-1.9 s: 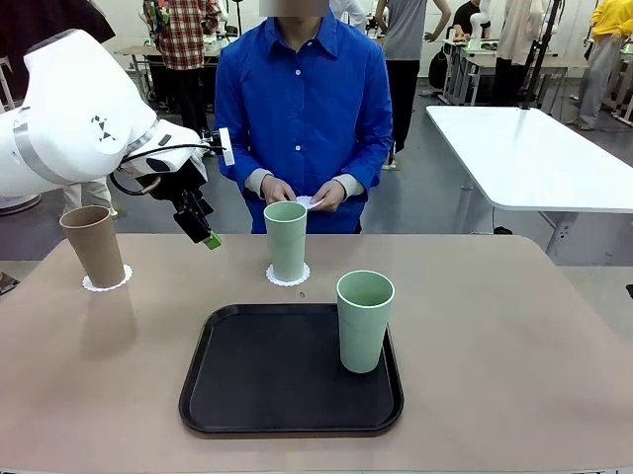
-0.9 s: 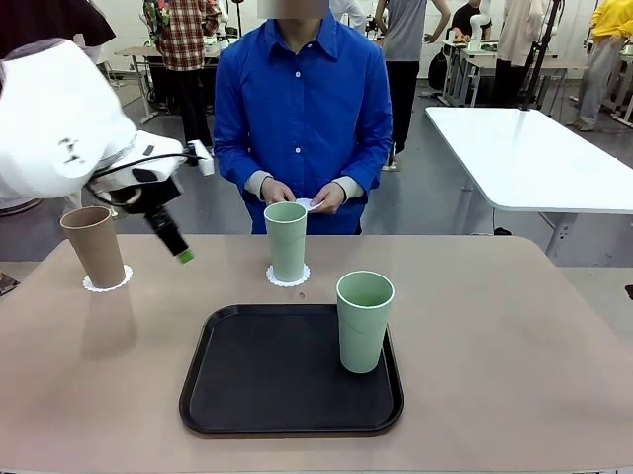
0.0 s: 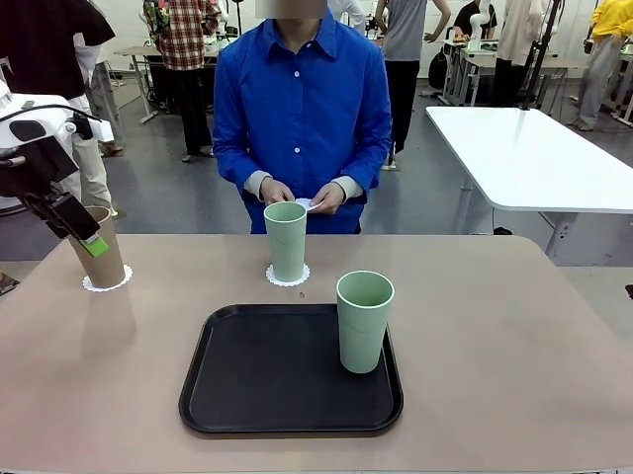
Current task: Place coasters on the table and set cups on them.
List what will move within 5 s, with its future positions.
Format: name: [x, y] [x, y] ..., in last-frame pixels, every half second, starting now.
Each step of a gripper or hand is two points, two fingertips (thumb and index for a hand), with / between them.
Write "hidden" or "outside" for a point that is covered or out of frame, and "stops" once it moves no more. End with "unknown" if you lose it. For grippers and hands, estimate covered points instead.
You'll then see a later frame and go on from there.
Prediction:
white scalloped coaster: [306, 203] [306, 203] [306, 203] [306, 203] [307, 203] [311, 202] [314, 201] [381, 219] [473, 262] [494, 289] [490, 289]
hand on the left: [294, 199]/[290, 206] [294, 199]/[290, 206] [294, 199]/[290, 206] [294, 199]/[290, 206] [295, 199]/[291, 206] [297, 199]/[294, 206] [300, 200]/[297, 207] [304, 202]/[299, 208] stops
hand on the right: [312, 203]/[311, 210] [312, 203]/[311, 210] [312, 203]/[311, 210] [312, 203]/[311, 210] [313, 203]/[311, 210] [319, 202]/[316, 211] [325, 203]/[319, 211] [387, 218]/[389, 223] [469, 254]/[479, 253] [457, 263]/[467, 265] [355, 221]/[361, 233]
robot's left gripper: [98, 253]/[70, 235] [49, 227]/[29, 234] outside outside outside outside/[6, 254] stops

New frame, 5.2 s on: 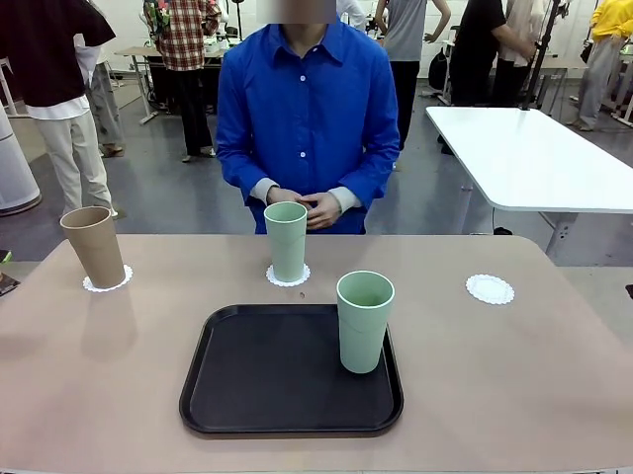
hand on the left: [305, 199]/[306, 208] [280, 205]/[276, 222] [278, 206]/[274, 224] [280, 206]/[277, 224] [285, 210]/[281, 228] [284, 220]/[282, 234] stops
hand on the right: [302, 199]/[306, 215] [296, 209]/[297, 226] [294, 210]/[295, 227] [297, 209]/[297, 227] [300, 205]/[299, 225] [305, 226]/[301, 234] stops
robot's right gripper: [630, 290]/outside [629, 290]/outside [574, 247]/[554, 218] [526, 246]/[495, 249] [505, 285]/[481, 302] [512, 290]/[490, 309] [503, 257]/[501, 283] [479, 252]/[495, 274] [471, 274]/[495, 300] [474, 274]/[499, 301] [462, 270]/[483, 298]

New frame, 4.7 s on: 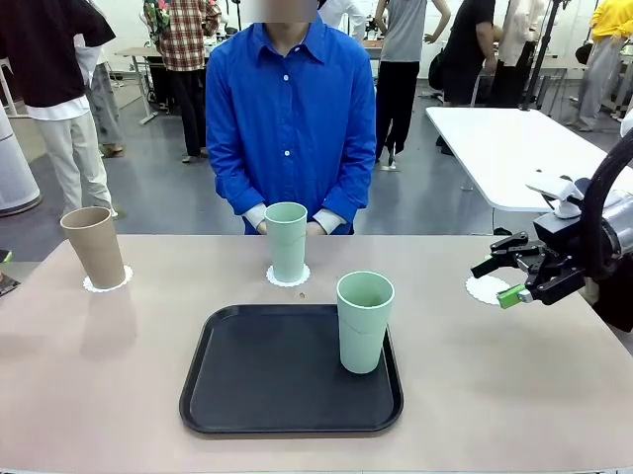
robot's right gripper: [474, 274]/[498, 301] [449, 278]/[467, 306] [424, 299]/[439, 325] [418, 300]/[432, 327] [414, 302]/[429, 330] [397, 309]/[414, 340] [381, 306]/[397, 336] [370, 307]/[388, 337] [364, 312]/[384, 341] [355, 315]/[375, 344] [345, 321]/[365, 349]

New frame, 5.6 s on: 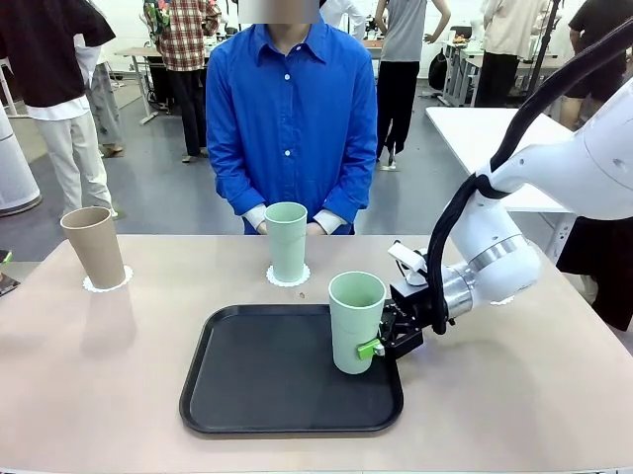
light green cup: [355, 322] [359, 311] [373, 286] [417, 218] [429, 201] [449, 189] [531, 147] [544, 143] [558, 138] [547, 159] [534, 195]
robot's right gripper: [335, 333]/[345, 348] [334, 335]/[340, 344] [353, 295]/[371, 320] [399, 219]/[414, 242] [403, 213]/[418, 237] [425, 201]/[435, 221] [512, 161]/[512, 173] [542, 150]/[538, 161] [542, 150]/[538, 162] [531, 163]/[530, 176] [516, 209]/[521, 226]

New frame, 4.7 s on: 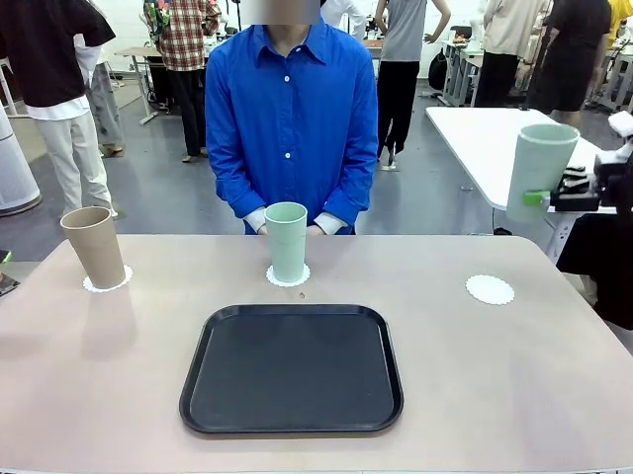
light green cup: [539, 173] [530, 209] [517, 230] [509, 242] [509, 242] [508, 244] [506, 251] [505, 255] stops
robot's right gripper: [520, 185]/[523, 201] [511, 217]/[518, 234] [498, 237]/[507, 253] [490, 248]/[500, 263] [490, 249]/[500, 264] [488, 250]/[499, 266] [485, 257]/[498, 275] [484, 260]/[497, 278] stops

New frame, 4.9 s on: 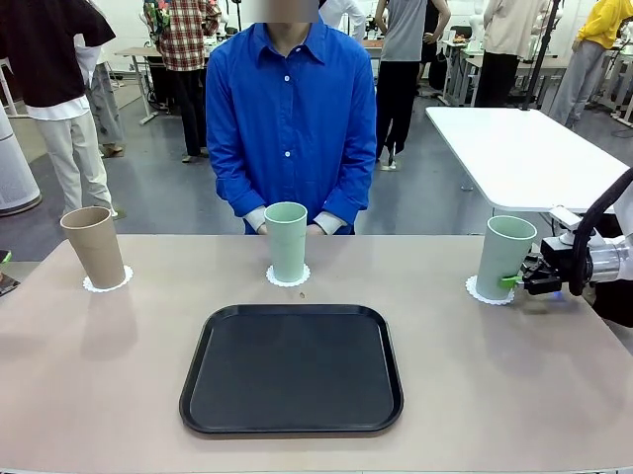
robot's right gripper: [485, 262]/[500, 282] [485, 261]/[500, 282] [487, 260]/[503, 280] [489, 260]/[507, 280] [492, 259]/[510, 279] [500, 257]/[518, 278] [516, 254]/[534, 274] [545, 252]/[560, 270] [564, 247]/[561, 257] [556, 242]/[536, 248] [550, 245]/[517, 250]

